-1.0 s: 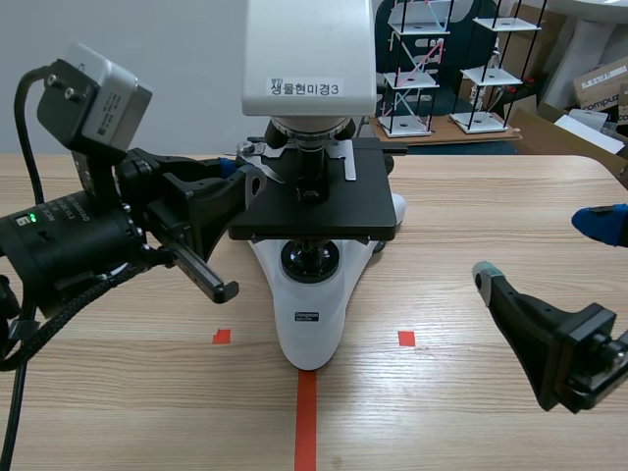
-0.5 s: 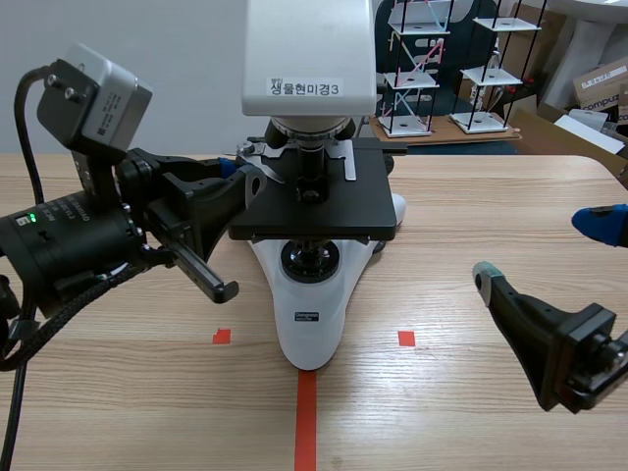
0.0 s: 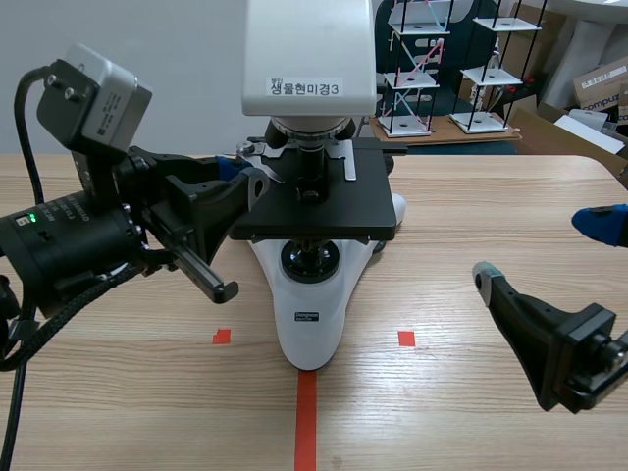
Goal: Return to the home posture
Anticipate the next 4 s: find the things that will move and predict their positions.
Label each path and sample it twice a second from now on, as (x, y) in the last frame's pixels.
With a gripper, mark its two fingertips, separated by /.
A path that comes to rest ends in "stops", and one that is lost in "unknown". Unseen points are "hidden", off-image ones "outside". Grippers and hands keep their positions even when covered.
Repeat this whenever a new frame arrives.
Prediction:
robot's left gripper: (250, 175)/(257, 179) (120, 181)/(165, 205) (33, 246)/(113, 305) outside/(87, 312) outside/(59, 285) outside/(63, 291) stops

